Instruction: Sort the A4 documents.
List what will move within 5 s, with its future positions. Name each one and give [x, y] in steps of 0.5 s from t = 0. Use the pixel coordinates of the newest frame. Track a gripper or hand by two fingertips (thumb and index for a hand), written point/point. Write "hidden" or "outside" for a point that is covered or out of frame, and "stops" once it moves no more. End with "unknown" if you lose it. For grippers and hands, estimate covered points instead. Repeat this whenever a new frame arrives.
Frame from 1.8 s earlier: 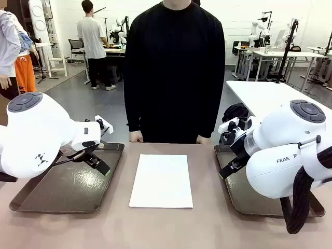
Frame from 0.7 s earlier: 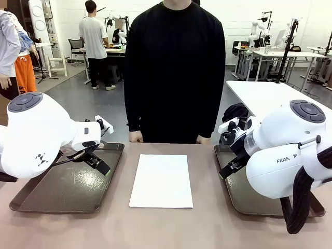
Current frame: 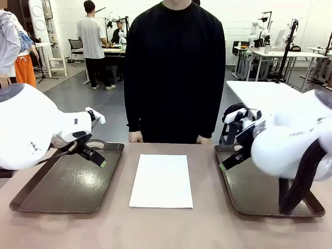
white A4 sheet: [162, 181] [162, 181] [162, 181] [162, 181] [162, 181] [162, 181] [160, 181] [156, 175] [155, 136] [157, 136] [163, 128]
hand on the left: [142, 143]/[137, 144] [142, 143]/[137, 144] [142, 143]/[137, 144] [142, 143]/[137, 144] [143, 142]/[139, 143] [149, 145]/[141, 146] [148, 158]/[135, 158] [137, 150]/[133, 150] [142, 126]/[151, 119] [142, 123]/[151, 119] [146, 119]/[156, 116]
hand on the right: [197, 143]/[201, 145] [197, 143]/[201, 145] [197, 143]/[201, 145] [197, 143]/[201, 145] [196, 143]/[200, 145] [190, 141]/[194, 144] [182, 139]/[186, 141] [187, 138]/[188, 141] [179, 126]/[184, 136] [178, 127]/[182, 130] [181, 123]/[185, 125]
robot's left gripper: [103, 165]/[87, 154] [75, 145]/[62, 138] [58, 136]/[48, 130] stops
robot's right gripper: [239, 157]/[223, 167] [273, 134]/[258, 143] [295, 127]/[281, 135] [301, 135]/[286, 142] [298, 138]/[283, 145] stops

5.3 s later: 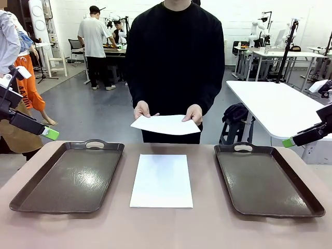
white A4 sheet: [166, 124] [164, 114] [163, 96] [165, 74] [167, 65] [168, 77] [168, 96] [168, 118] [167, 118] [166, 120] [164, 119]
hand on the left: [149, 117]/[158, 114] [146, 107]/[147, 111] [145, 92]/[155, 98] [145, 75]/[152, 79] [145, 67]/[151, 70] [145, 78]/[148, 82] [134, 100]/[130, 106] [91, 135]/[76, 145] [98, 132]/[84, 144] stops
hand on the right: [183, 121]/[187, 123] [183, 112]/[184, 115] [184, 96]/[175, 100] [188, 79]/[182, 82] [191, 72]/[185, 75] [190, 81]/[186, 84] [188, 98]/[188, 101] [187, 115]/[192, 117] [187, 115]/[193, 117] [188, 117]/[193, 118] [185, 116]/[191, 118]
robot's left gripper: [58, 137]/[49, 131] [58, 137]/[49, 131] [58, 137]/[49, 131] [58, 137]/[49, 131] [58, 137]/[49, 131] [58, 137]/[49, 131] [58, 137]/[49, 131] [58, 137]/[49, 131] [58, 137]/[49, 131] [60, 136]/[51, 131] [99, 125]/[92, 129]

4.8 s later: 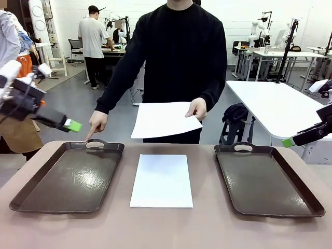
white A4 sheet: [165, 120] [162, 119] [161, 119] [161, 119] [161, 119] [162, 119] [162, 120] [162, 122] [163, 130] [162, 131] [158, 134]
hand on the right: [186, 116]/[192, 118] [184, 116]/[190, 118] [183, 116]/[190, 118] [183, 116]/[190, 118] [183, 116]/[189, 118] [183, 116]/[190, 118] [183, 115]/[190, 117] [184, 115]/[191, 117] [189, 117]/[192, 120] [189, 122]/[190, 126] [190, 120]/[194, 122]
robot's left gripper: [81, 129]/[73, 130] [119, 121]/[111, 131] [135, 113]/[129, 128] [145, 115]/[141, 132] [148, 115]/[146, 130] [150, 121]/[148, 127] [149, 121]/[149, 123] stops

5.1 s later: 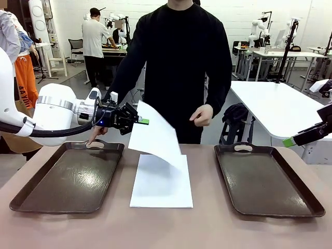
white A4 sheet: [157, 135] [145, 140] [116, 156] [101, 165] [96, 169] [88, 171] [83, 171] [81, 171] [80, 172] stops
hand on the left: [103, 133]/[88, 144] [103, 134]/[89, 145] [104, 133]/[90, 144] [107, 133]/[94, 141] [111, 132]/[97, 140] [112, 132]/[98, 139] [112, 131]/[98, 138] [112, 131]/[98, 137] [112, 129]/[99, 135] [135, 131]/[130, 133] [144, 135]/[141, 137]
hand on the right: [190, 120]/[195, 121] [200, 136]/[203, 137] [201, 142]/[203, 143] stops
robot's left gripper: [149, 124]/[149, 124] [143, 127]/[143, 127] [113, 140]/[113, 140] [98, 151]/[98, 151] [88, 155]/[88, 156] [73, 158]/[73, 159] [73, 160]/[72, 160] [75, 161]/[68, 165] [75, 159]/[60, 165] [73, 158]/[56, 164] [73, 158]/[56, 164]

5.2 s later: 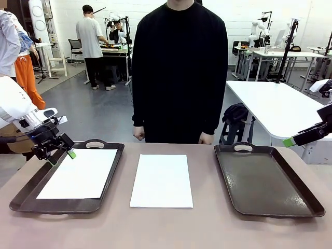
white A4 sheet: [162, 181] [162, 181] [162, 181] [162, 181] [162, 181] [162, 181] [162, 181] [162, 181] [162, 181] [163, 181] [166, 164]
hand on the left: [144, 137]/[141, 140] [144, 138]/[140, 141] [143, 138]/[139, 141] [143, 138]/[139, 141] [143, 139]/[140, 141] [144, 139]/[140, 141] [143, 140]/[139, 142] [142, 143]/[134, 147] [144, 148]/[135, 152] [148, 158]/[142, 156] [141, 142]/[147, 139]
hand on the right: [199, 143]/[203, 144] [199, 143]/[203, 144] [198, 143]/[202, 144] [198, 143]/[202, 144] [199, 143]/[202, 144] [199, 143]/[202, 144] [199, 144]/[202, 145] [194, 140]/[198, 143] [189, 140]/[194, 146] [182, 144]/[190, 157] [185, 143]/[187, 150]
robot's left gripper: [74, 158]/[57, 164] [74, 158]/[57, 164] [75, 157]/[57, 163] [84, 119]/[67, 119] [67, 110]/[57, 105] [61, 138]/[57, 132] [59, 135]/[53, 131] stops

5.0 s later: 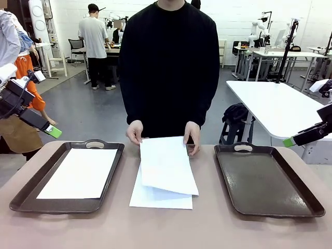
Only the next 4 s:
white A4 sheet: [166, 164] [154, 125] [153, 114] [157, 111] [156, 113] [155, 116] [154, 118] [155, 116] [154, 114]
hand on the left: [141, 142]/[147, 139] [138, 116]/[135, 121] [138, 111]/[134, 116] [141, 109]/[137, 114] [138, 111]/[134, 115] [135, 113]/[131, 116] [132, 115]/[128, 117] [134, 113]/[129, 114] [135, 110]/[129, 112]
hand on the right: [185, 143]/[187, 150] [176, 124]/[181, 126] [176, 115]/[169, 119] [180, 112]/[173, 115] [203, 123]/[204, 127] [226, 133]/[235, 140] [248, 144]/[266, 152] stops

